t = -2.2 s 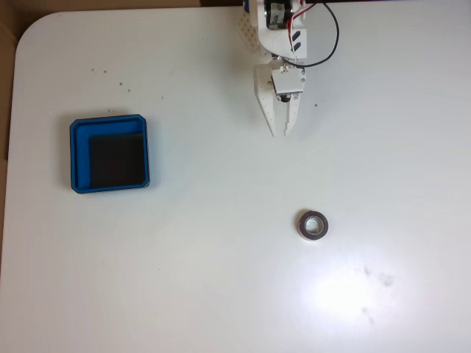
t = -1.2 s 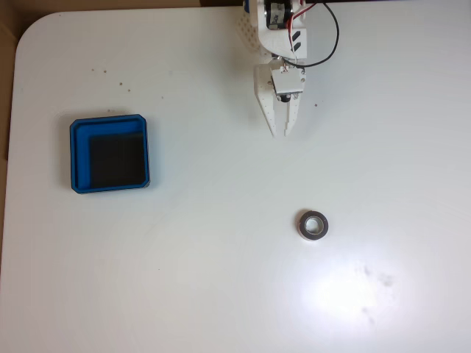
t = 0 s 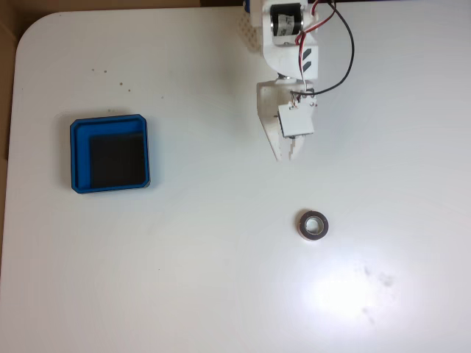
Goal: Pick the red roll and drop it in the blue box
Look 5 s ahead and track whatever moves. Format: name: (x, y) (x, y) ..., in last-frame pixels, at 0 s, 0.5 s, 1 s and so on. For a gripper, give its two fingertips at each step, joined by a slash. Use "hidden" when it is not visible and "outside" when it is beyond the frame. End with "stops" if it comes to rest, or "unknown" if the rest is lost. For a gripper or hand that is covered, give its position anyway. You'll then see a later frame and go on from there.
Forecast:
gripper: (285, 166)/(286, 166) (286, 208)/(287, 208) (297, 210)/(298, 210) (302, 220)/(303, 221) (301, 221)/(319, 227) (299, 222)/(318, 229) (297, 227)/(316, 235) (296, 231)/(313, 239) (295, 231)/(312, 239) (295, 231)/(312, 239) (296, 231)/(296, 231)

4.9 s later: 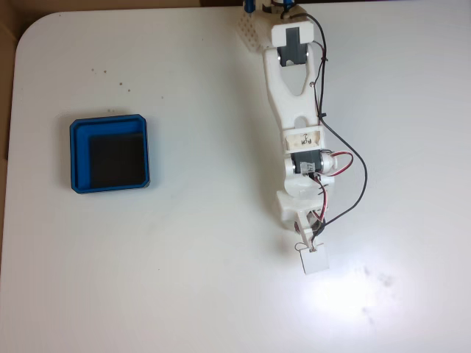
red tape roll: (310, 224) (308, 224) (247, 220) (187, 216) (118, 173) (96, 154) (106, 152) (107, 148) (112, 152) (116, 154) (116, 154)
gripper: (295, 231)/(299, 233) (296, 231)/(296, 231) (301, 238)/(302, 239) (172, 218)/(172, 218) (82, 156)/(82, 156) (76, 139)/(76, 140) (94, 143)/(94, 144) (90, 138)/(90, 139) (90, 139)/(90, 146) (105, 122)/(104, 130) (147, 112)/(150, 118)

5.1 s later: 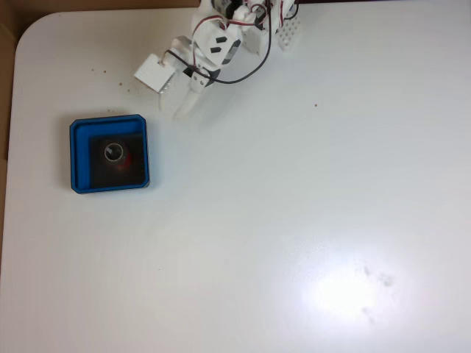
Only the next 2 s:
gripper: (158, 113)/(161, 118) (200, 119)/(205, 123) (256, 136)/(264, 137) (275, 137)/(283, 137) (275, 136)/(275, 136)

